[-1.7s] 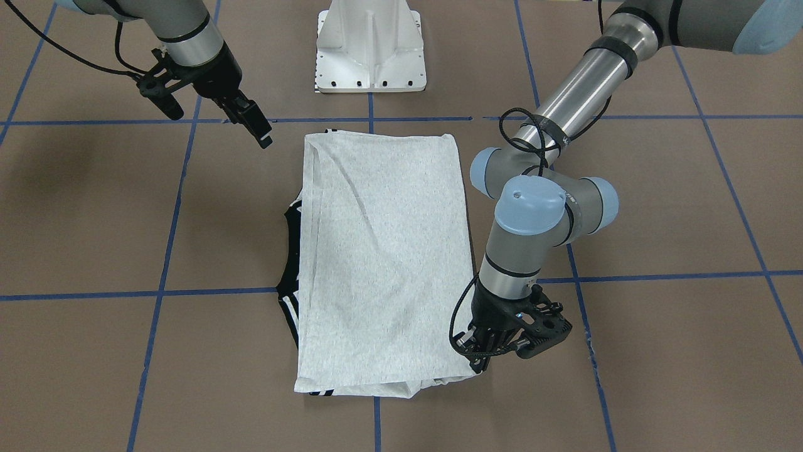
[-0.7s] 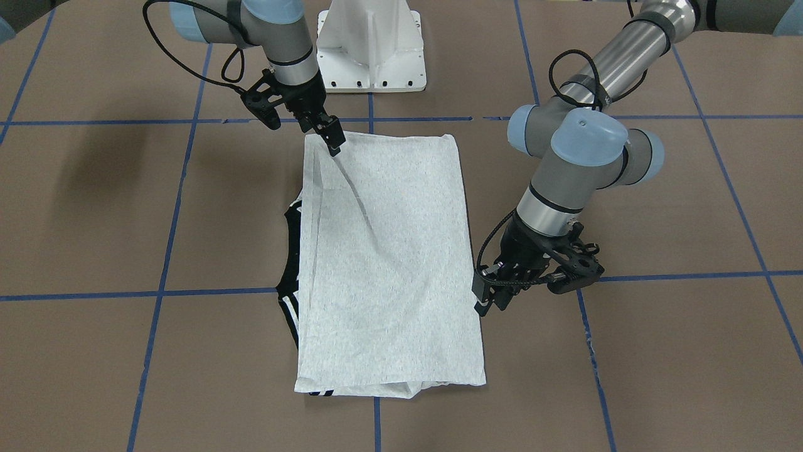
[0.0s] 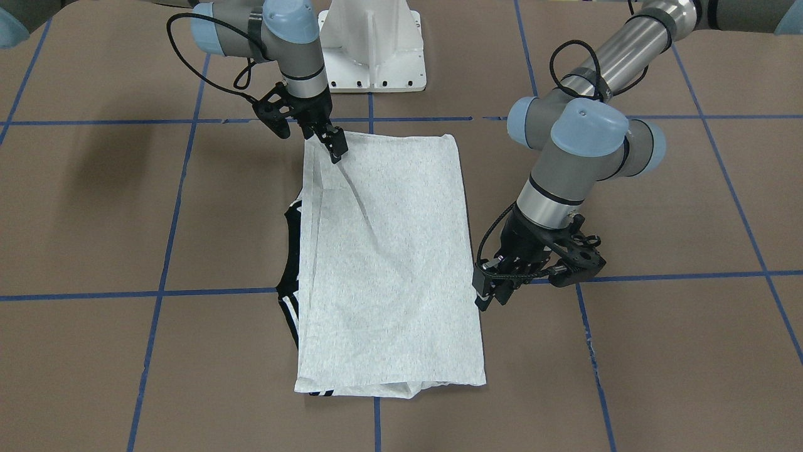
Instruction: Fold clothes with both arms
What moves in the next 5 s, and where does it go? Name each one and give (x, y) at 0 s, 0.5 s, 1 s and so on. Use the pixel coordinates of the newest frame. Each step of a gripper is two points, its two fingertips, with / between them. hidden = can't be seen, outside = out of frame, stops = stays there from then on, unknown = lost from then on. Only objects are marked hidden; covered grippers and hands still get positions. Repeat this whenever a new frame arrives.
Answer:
robot's left gripper: (495, 303)/(477, 309) (496, 300)/(477, 305) (497, 297)/(478, 303) (497, 294)/(478, 300) (500, 283)/(481, 289) (502, 280)/(483, 286) (504, 277)/(486, 283) (483, 238)/(466, 243) (449, 172)/(435, 177) (439, 140)/(426, 147) (439, 135)/(427, 141)
robot's right gripper: (336, 161)/(311, 139) (338, 163)/(313, 141) (341, 166)/(316, 144) (341, 165)/(316, 143) (336, 163)/(323, 150) (333, 160)/(331, 158) (336, 160)/(334, 158) (325, 154)/(323, 152) stops

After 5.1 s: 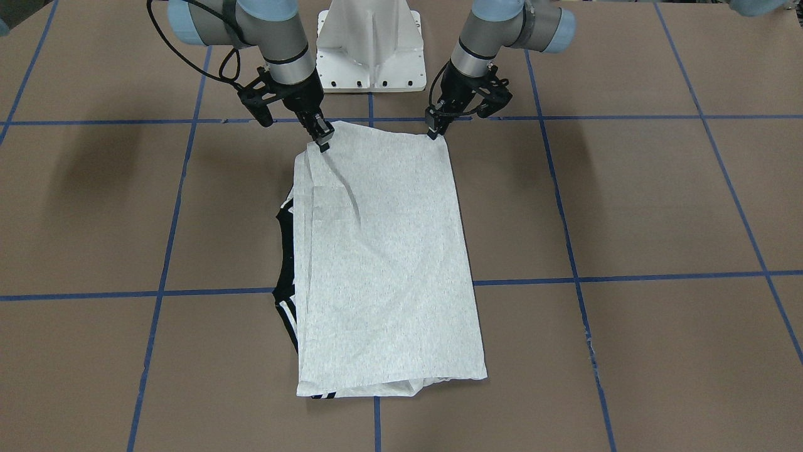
grey shirt with black stripes: (381, 265) (372, 228) (363, 191) (359, 184) (359, 206) (359, 226) (359, 230) (364, 237) stops
robot's left gripper: (438, 136)/(428, 141) (434, 131)/(433, 131) (422, 79)/(422, 79) (414, 64)/(414, 64) (425, 142)/(425, 142) (433, 201)/(433, 201) (449, 262)/(449, 262) (493, 313)/(469, 322) (501, 294)/(472, 299) (574, 254)/(542, 248) (699, 232)/(663, 221)
robot's right gripper: (325, 150)/(323, 148) (323, 148)/(321, 146) (315, 97)/(314, 95) (304, 84)/(303, 81) (302, 149)/(301, 146) (308, 199)/(306, 196) (307, 250)/(305, 246) (279, 325)/(259, 294) (279, 320)/(252, 285) (187, 294)/(153, 270) (12, 278)/outside

